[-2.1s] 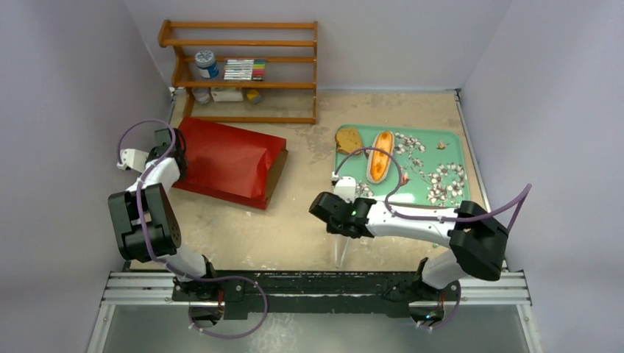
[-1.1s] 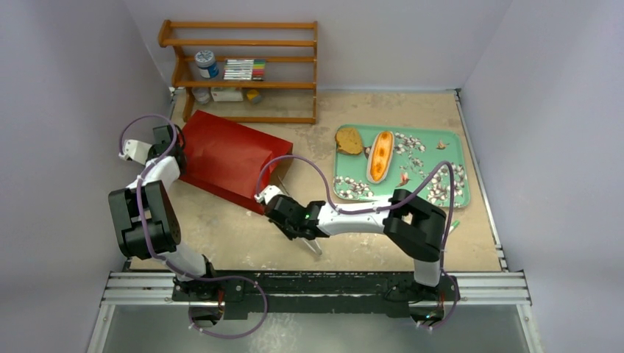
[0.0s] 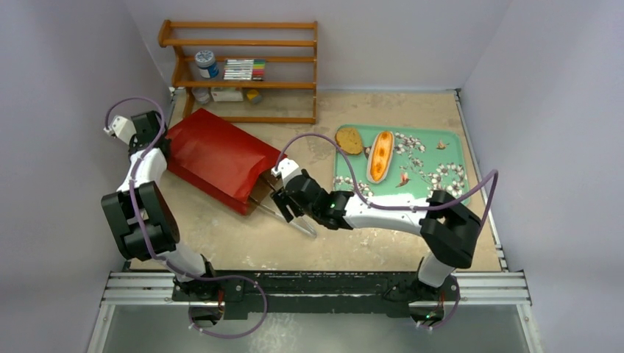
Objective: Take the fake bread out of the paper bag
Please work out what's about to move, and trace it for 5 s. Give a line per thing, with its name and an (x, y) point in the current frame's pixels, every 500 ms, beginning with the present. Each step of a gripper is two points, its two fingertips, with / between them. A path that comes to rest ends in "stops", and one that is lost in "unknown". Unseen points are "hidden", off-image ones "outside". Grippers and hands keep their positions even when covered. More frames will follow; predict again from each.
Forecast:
metal tongs: (274, 213) (277, 216) (275, 218) (268, 212) (258, 205) (266, 206) (290, 218) (304, 220) (314, 231) (334, 221) (358, 206)
orange bagel: hidden hidden hidden hidden hidden hidden hidden (279, 182) (290, 189) hidden hidden
robot's left gripper: (160, 150)/(160, 149) (165, 154)/(165, 153) (167, 157)/(167, 156) (168, 163)/(169, 162) (164, 160)/(164, 159) (165, 162)/(165, 161) (168, 164)/(169, 163) (167, 166)/(167, 165) (165, 174)/(165, 173) stops
robot's right gripper: (282, 207)/(299, 192) (283, 224)/(299, 210) (275, 224)/(287, 212) (265, 219)/(277, 209) (257, 212)/(271, 203) (267, 212)/(273, 208) (288, 222)/(294, 218) (302, 225)/(309, 221) (313, 236)/(320, 233) (323, 222)/(332, 221) (367, 179)/(375, 181)

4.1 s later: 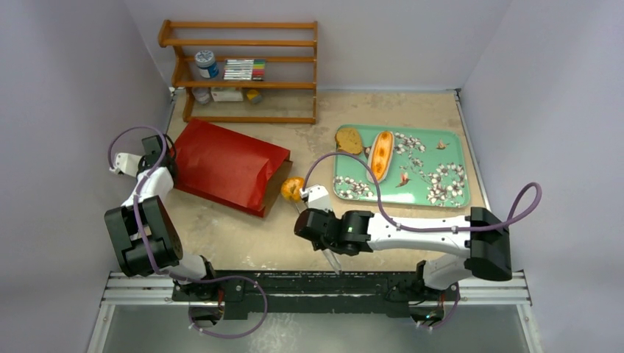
metal tongs: (316, 232) (340, 217) (364, 202) (388, 187) (398, 176) (397, 183) (396, 187) (396, 185) (381, 183) (339, 206) (302, 225)
orange bagel: (293, 189) hidden hidden hidden hidden hidden (414, 147) stops
robot's right gripper: (314, 236)/(322, 233) (331, 215)/(339, 214) (381, 173)/(389, 176) (398, 177)/(405, 180) (388, 177)/(402, 184) (389, 177)/(403, 184) (384, 184)/(396, 190) (385, 188)/(385, 189) (380, 185)/(380, 185) (320, 207)/(320, 207) (301, 235)/(301, 235)

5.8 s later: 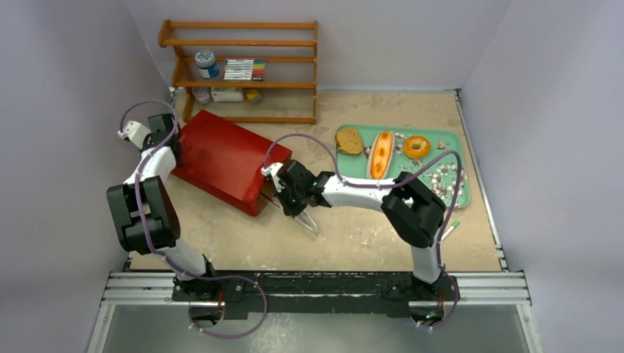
metal tongs: (285, 208) (270, 192) (267, 190) (272, 188) (270, 183) (270, 182) (269, 180) (268, 178) (267, 179) stops
robot's right gripper: (286, 213)/(286, 213) (272, 200)/(272, 200) (269, 196)/(269, 196) (274, 197)/(274, 197) (264, 184)/(267, 182) (269, 182)/(283, 173) (281, 196)/(296, 186) (277, 198)/(290, 188) (271, 189)/(283, 181) (263, 182)/(274, 175) (261, 178)/(265, 176)

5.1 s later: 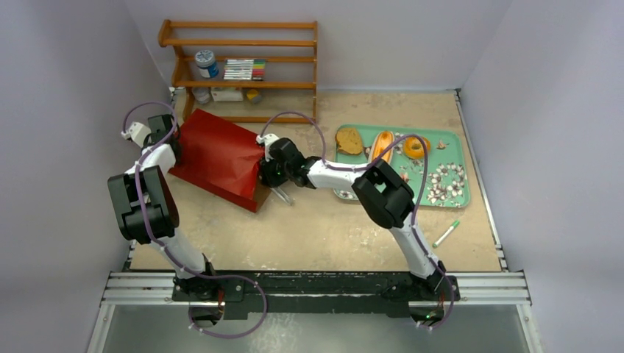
red paper bag: (223, 159) (231, 165) (238, 170) (245, 172) (245, 171) stops
metal tongs: (261, 177) (282, 203) (303, 228) (323, 244) (351, 236) (367, 200) (360, 197) (359, 199) (360, 202) (362, 208) (353, 214)
bread slice: hidden hidden (277, 210) (288, 210) (323, 196) (360, 154) (351, 160) (351, 162) (353, 166) stops
robot's left gripper: (172, 159)/(173, 158) (175, 158)/(175, 157) (182, 154)/(182, 153) (192, 150)/(192, 149) (191, 150)/(191, 149) (190, 155)/(190, 154) stops
robot's right gripper: (265, 181)/(268, 179) (288, 200)/(292, 197) (307, 236)/(310, 232) (327, 253)/(331, 249) (352, 244)/(357, 242) (370, 203)/(376, 203) (357, 203)/(365, 203) (353, 207)/(365, 207) (357, 208)/(369, 209) (361, 213)/(372, 214) (359, 215)/(368, 216)

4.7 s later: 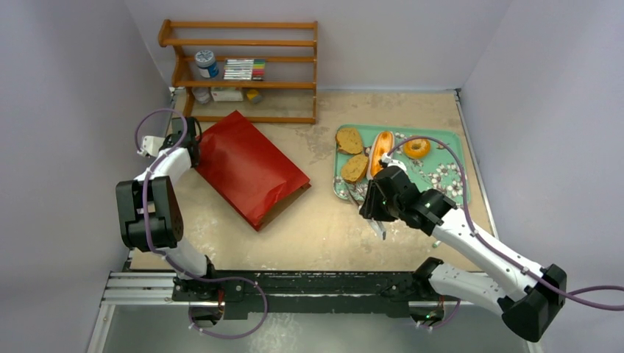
red paper bag: (251, 171) (249, 170) (249, 170) (242, 168) (238, 163) (239, 171) (240, 177) (240, 177) (238, 175) (232, 169) (233, 169)
metal tongs: (363, 208) (345, 219) (309, 219) (280, 208) (264, 193) (261, 204) (261, 224) (254, 227) (247, 218) (243, 201) (256, 200)
robot's right gripper: (362, 211)/(371, 212) (342, 223)/(352, 221) (307, 228)/(316, 225) (282, 217)/(290, 214) (257, 194)/(265, 190) (257, 211)/(265, 206) (260, 233)/(270, 227) (252, 233)/(264, 226) (246, 225)/(259, 219) (243, 208)/(255, 203) (249, 202)/(253, 200)

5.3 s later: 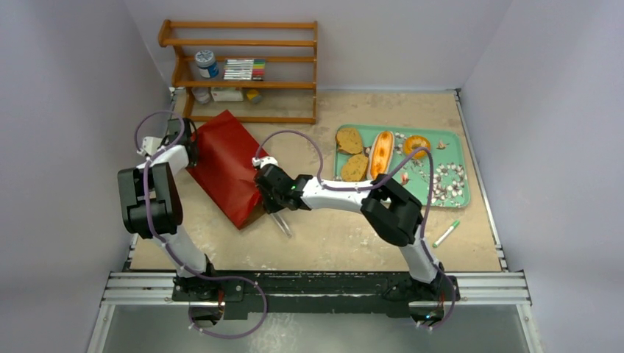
red paper bag: (233, 169) (238, 174) (240, 176) (243, 173) (244, 173) (247, 174) stops
metal tongs: (263, 200) (281, 222) (297, 248) (315, 254) (322, 221) (351, 182) (375, 176) (384, 191) (389, 196) stops
orange bagel: hidden hidden hidden (270, 219) (286, 172) (340, 132) (379, 130) (397, 150) (406, 158) stops
robot's left gripper: (192, 158)/(192, 157) (197, 156)/(197, 155) (199, 155)/(199, 154) (200, 151)/(200, 150) (198, 153)/(199, 152) (191, 162)/(195, 151) (180, 161)/(188, 145) (193, 156)/(203, 142) stops
robot's right gripper: (268, 206)/(272, 204) (292, 226)/(296, 223) (303, 253)/(306, 250) (325, 267)/(329, 262) (321, 231)/(326, 228) (346, 172)/(352, 172) (372, 178)/(377, 179) (380, 198)/(384, 201) (384, 198)/(390, 203) stops

